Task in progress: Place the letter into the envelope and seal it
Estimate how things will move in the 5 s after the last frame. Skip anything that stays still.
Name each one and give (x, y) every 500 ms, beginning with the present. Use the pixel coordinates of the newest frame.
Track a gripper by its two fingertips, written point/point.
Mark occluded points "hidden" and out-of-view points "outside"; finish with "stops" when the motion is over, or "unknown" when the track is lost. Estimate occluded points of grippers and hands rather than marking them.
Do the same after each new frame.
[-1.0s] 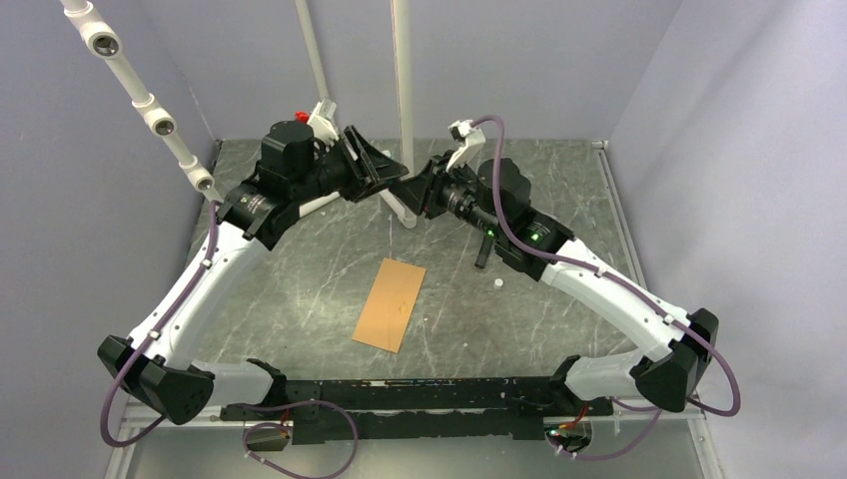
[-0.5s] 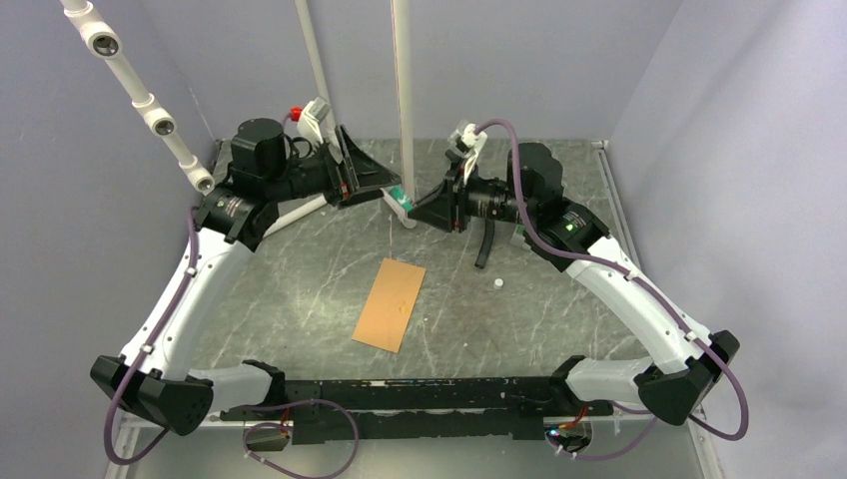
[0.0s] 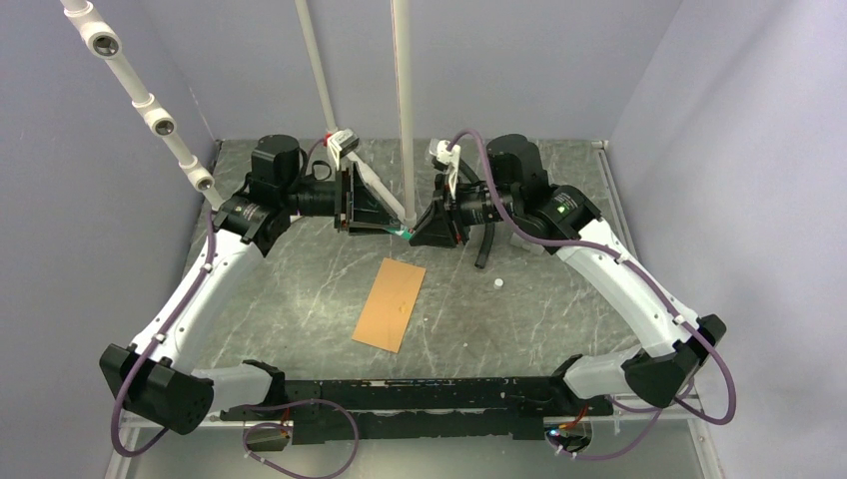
green and white glue stick: (402, 234) (404, 239) (404, 244) (395, 238) (378, 226) (369, 221) (369, 221) (369, 221) (371, 221) (385, 220) (401, 220)
small white cap: (498, 283) (498, 283) (498, 283) (498, 283) (498, 283) (498, 283) (498, 283) (498, 284) (493, 281) (457, 250) (419, 219)
robot's left gripper: (396, 228)/(400, 223) (394, 235)/(398, 230) (398, 242)/(401, 239) (396, 237)/(398, 235) (368, 225)/(372, 224) (365, 221)/(369, 219) (364, 222)/(369, 221) (365, 222)/(369, 221) (364, 222)/(368, 220) (388, 221)/(391, 220) (400, 218)/(402, 218)
robot's right gripper: (410, 239)/(412, 233) (411, 246)/(412, 240) (410, 250)/(410, 244) (418, 246)/(427, 221) (481, 230)/(510, 231) (493, 275)/(512, 277) (494, 278)/(506, 279) (492, 281)/(505, 282) (497, 283)/(500, 283) (453, 226)/(456, 227) (425, 217)/(427, 216)

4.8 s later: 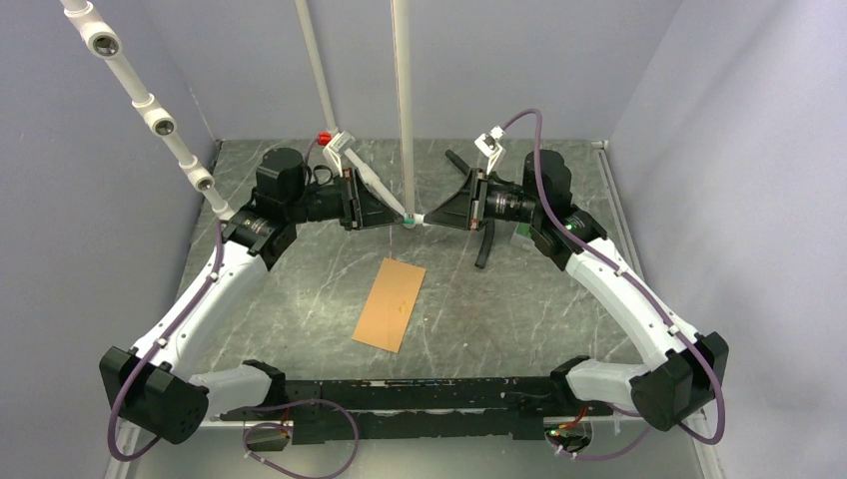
green and white glue stick: (400, 220) (403, 221) (398, 211) (399, 210) (399, 209) (401, 214) (409, 224) (439, 236) (489, 245) (506, 259) (507, 263)
small white cap: (420, 218) (418, 221) (417, 211) (416, 210) (415, 210) (416, 215) (423, 229) (431, 237) hidden (509, 269) (507, 275)
robot's left gripper: (400, 218)/(402, 217) (400, 219)/(402, 219) (399, 210)/(400, 210) (398, 208)/(399, 209) (397, 207)/(397, 209) (401, 216)/(400, 219) (409, 228)/(407, 231) (421, 228)/(432, 242) (376, 222)/(403, 226) (376, 225)/(404, 227) (355, 231)/(388, 229)
robot's right gripper: (427, 216)/(429, 216) (422, 218)/(424, 218) (419, 209)/(420, 210) (420, 207)/(420, 208) (414, 207)/(413, 208) (413, 215)/(412, 216) (416, 234)/(415, 236) (430, 215)/(431, 217) (489, 244)/(493, 247) (508, 261)/(513, 264) (505, 269)/(517, 274)

